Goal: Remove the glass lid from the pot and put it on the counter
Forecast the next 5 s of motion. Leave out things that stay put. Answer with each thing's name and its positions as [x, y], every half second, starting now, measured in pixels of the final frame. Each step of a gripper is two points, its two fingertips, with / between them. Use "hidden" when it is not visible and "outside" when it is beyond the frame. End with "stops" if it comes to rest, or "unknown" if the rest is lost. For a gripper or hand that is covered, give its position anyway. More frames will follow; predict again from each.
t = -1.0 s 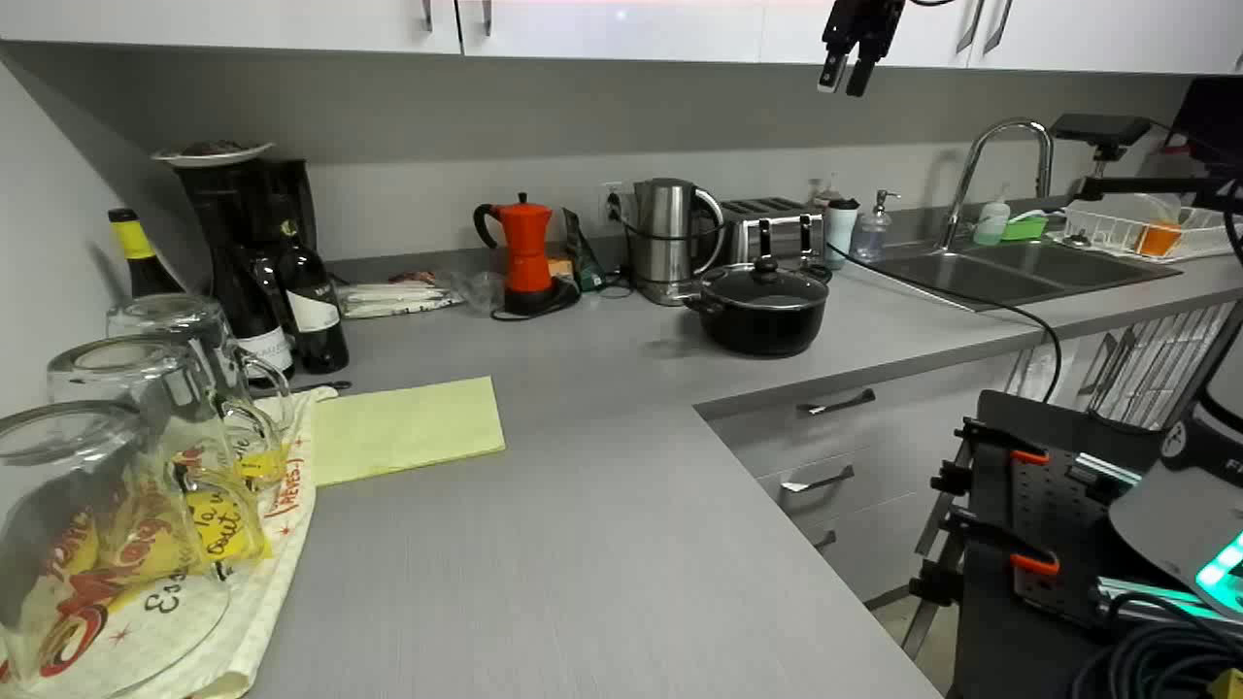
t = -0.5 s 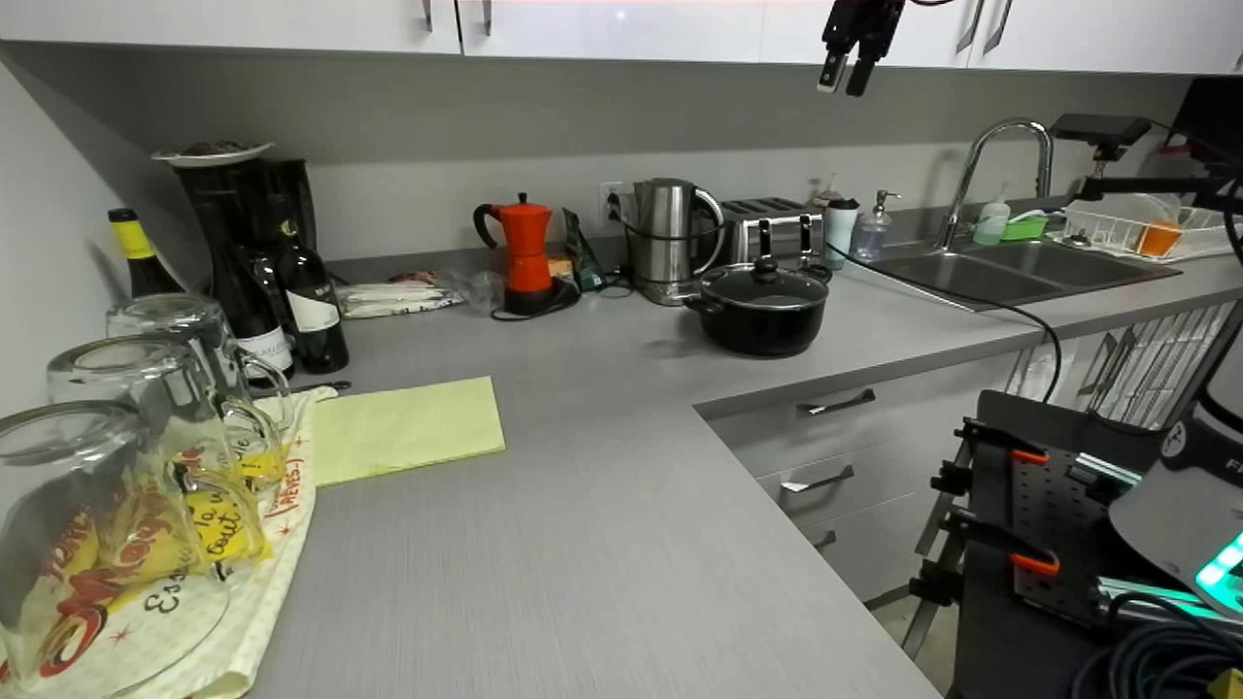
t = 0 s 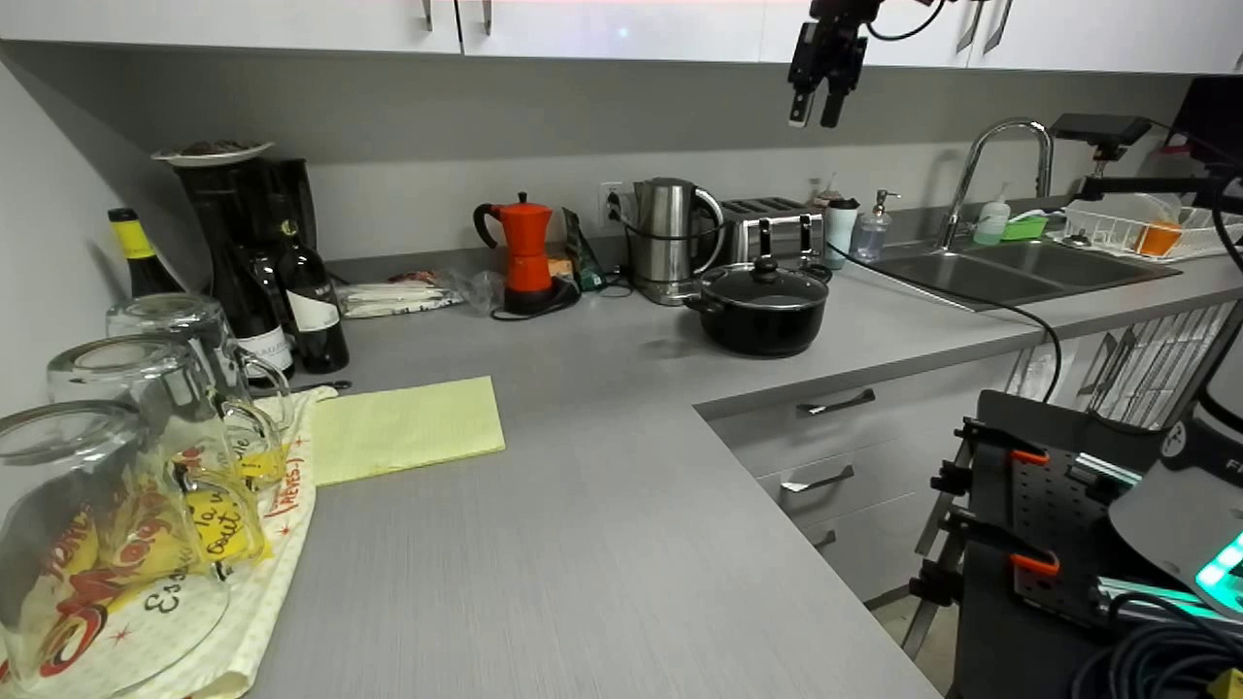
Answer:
glass pot lid: [763, 285] [763, 285] [763, 285] [763, 285] [763, 285] [763, 285] [763, 285] [763, 285] [760, 284] [743, 262] [700, 250]
robot gripper: [796, 124]/[827, 126] [752, 181]/[785, 179] [730, 223]/[765, 219] [737, 239]/[775, 235] [743, 254]/[785, 250] [744, 265]/[787, 262] [748, 270]/[787, 268] [755, 272]/[779, 270] [755, 270]/[772, 268] [737, 247]/[756, 246] [696, 235]/[714, 233]

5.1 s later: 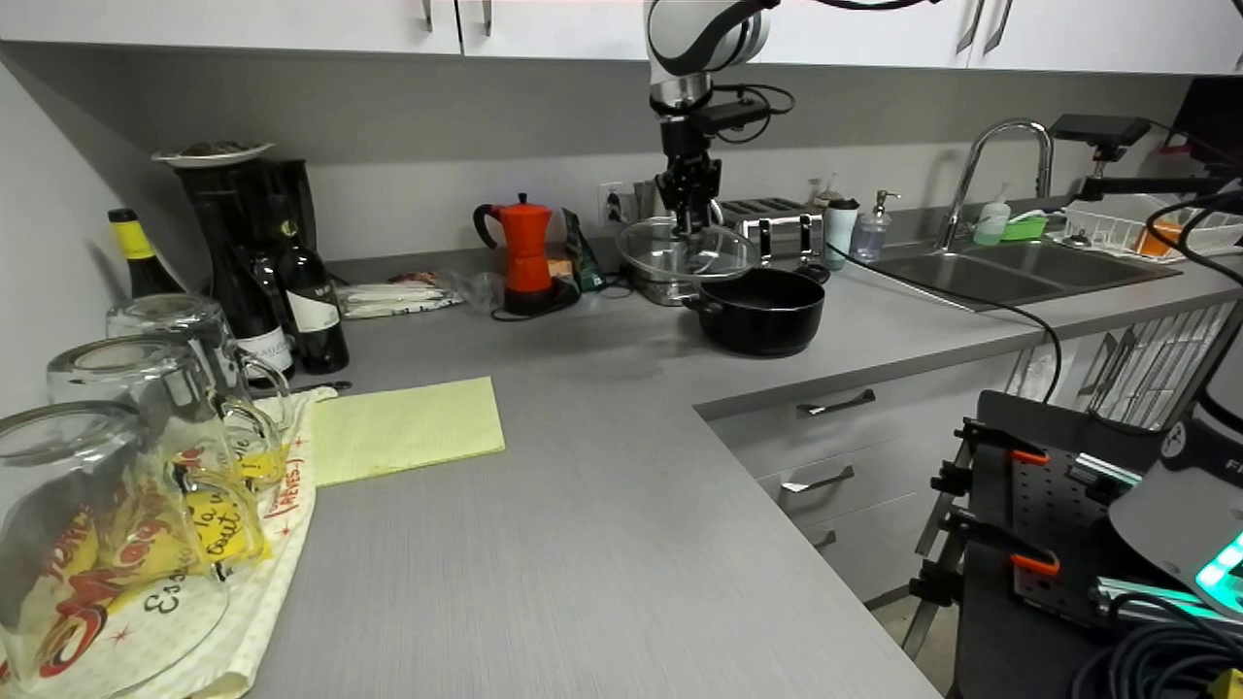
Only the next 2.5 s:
glass pot lid: [686, 249] [646, 270] [636, 309] [629, 349] [619, 369] [611, 369]
robot gripper: [682, 233]/[699, 231] [643, 257]/[657, 253] [634, 296]/[646, 292] [627, 337]/[637, 332] [617, 357]/[627, 352] [611, 359]/[621, 353]

